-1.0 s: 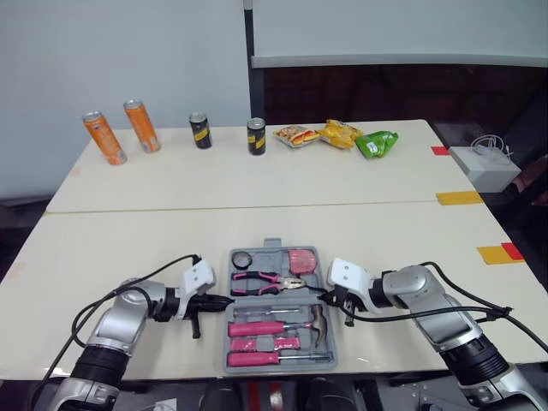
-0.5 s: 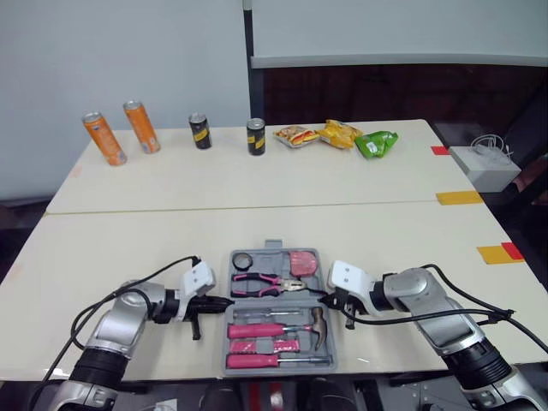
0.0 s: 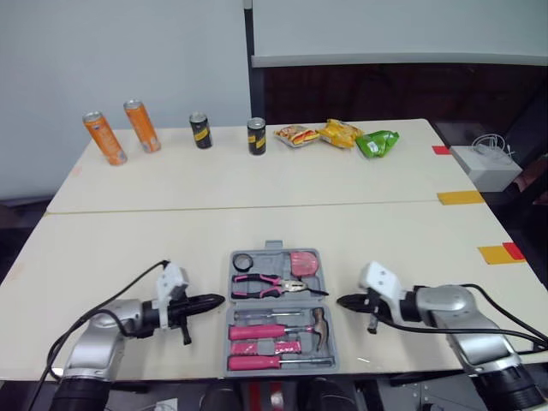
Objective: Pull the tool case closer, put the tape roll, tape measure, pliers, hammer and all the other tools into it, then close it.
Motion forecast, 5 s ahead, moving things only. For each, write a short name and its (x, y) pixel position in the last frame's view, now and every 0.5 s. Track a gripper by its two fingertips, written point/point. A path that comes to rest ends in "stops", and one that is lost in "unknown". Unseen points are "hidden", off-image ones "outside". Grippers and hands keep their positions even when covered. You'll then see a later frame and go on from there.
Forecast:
grey tool case: (280, 311) (280, 311) (280, 311) (280, 311) (280, 311) (279, 309) (276, 309) (271, 308) (271, 313) (273, 328) (273, 339)
black tape roll: (242, 262) (242, 262) (242, 262) (242, 262) (242, 262) (242, 261) (238, 261) (232, 260) (230, 259) hidden hidden
pink tape measure: (304, 263) (304, 263) (304, 263) (304, 263) (304, 263) (302, 262) (298, 260) (292, 257) (291, 256) hidden hidden
pink and black pliers: (268, 286) (268, 286) (268, 286) (268, 286) (268, 286) (267, 284) (264, 284) (258, 284) (257, 284) hidden hidden
left gripper: (223, 297)/(225, 299) (176, 297)/(181, 308) (155, 297)/(166, 323) (187, 305)/(195, 325) (240, 319)/(241, 322) (246, 332)/(247, 335) (248, 334)/(250, 337) (246, 337)/(248, 339) (223, 341)/(225, 344) (173, 347)/(175, 351) (188, 292)/(190, 295)
right gripper: (337, 300)/(337, 301) (399, 302)/(389, 324) (425, 299)/(408, 333) (392, 284)/(377, 312) (338, 266)/(327, 283) (317, 280)/(313, 283) (304, 280)/(302, 282) (299, 279)/(298, 282) (304, 281)/(304, 285) (317, 282)/(320, 292) (323, 274)/(317, 306)

